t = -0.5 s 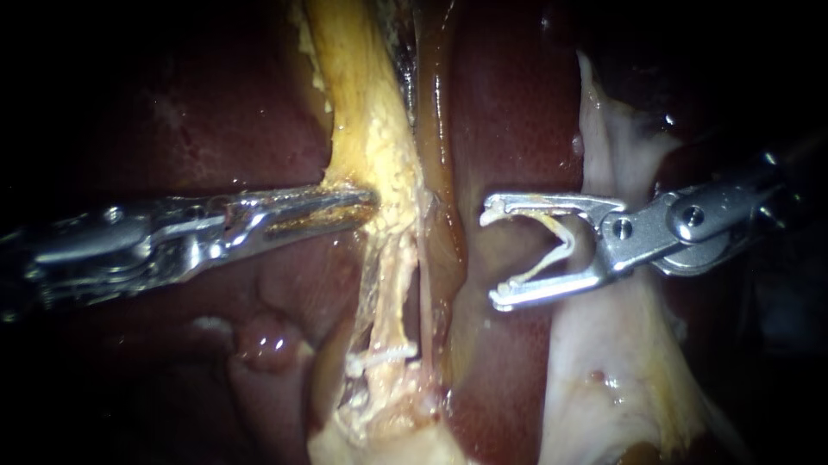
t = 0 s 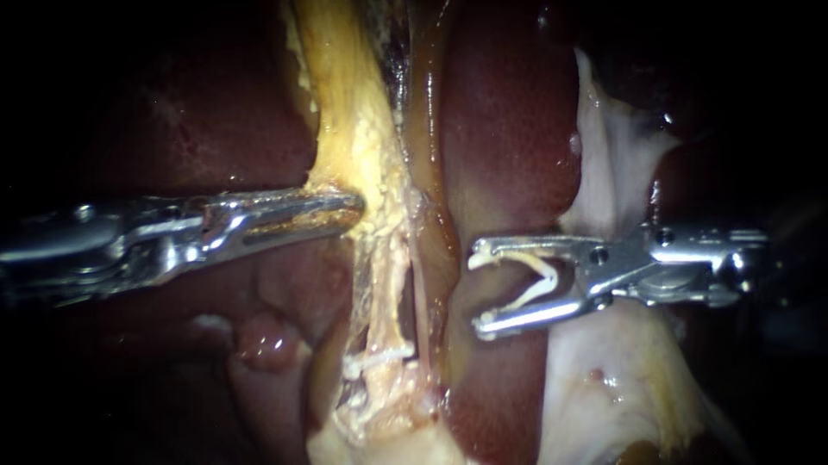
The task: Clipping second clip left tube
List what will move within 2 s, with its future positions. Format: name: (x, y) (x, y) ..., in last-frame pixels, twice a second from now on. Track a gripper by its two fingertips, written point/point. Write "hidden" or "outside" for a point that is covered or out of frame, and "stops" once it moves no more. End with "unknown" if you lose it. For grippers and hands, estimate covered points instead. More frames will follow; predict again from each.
white surgical clip: (515, 284) (450, 324) (397, 339) (380, 366) (366, 354)
yellow gallbladder with duct: (361, 171) (340, 172) (333, 174) stops
left gripper: (362, 201)/(358, 220) (333, 205)/(329, 224) (323, 210)/(317, 230) stops
right gripper: (474, 247)/(476, 332) (416, 290)/(411, 368) (382, 303)/(359, 382) (365, 333)/(343, 409) (330, 349)/(330, 379)

